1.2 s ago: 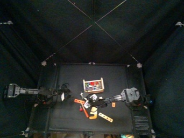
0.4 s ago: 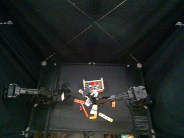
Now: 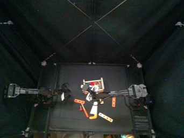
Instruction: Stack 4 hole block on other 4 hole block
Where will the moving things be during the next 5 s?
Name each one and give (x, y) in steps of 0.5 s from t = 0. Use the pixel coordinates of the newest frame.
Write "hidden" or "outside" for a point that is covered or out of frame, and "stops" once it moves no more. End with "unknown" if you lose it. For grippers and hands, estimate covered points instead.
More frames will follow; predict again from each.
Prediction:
wooden 4 hole block: (87, 90) (91, 88) (93, 99) (98, 106) (103, 112) (106, 115) (106, 116) stops
robot's right gripper: (90, 92) (94, 90) (97, 99) (103, 109) (107, 114) (109, 117) (109, 119) stops

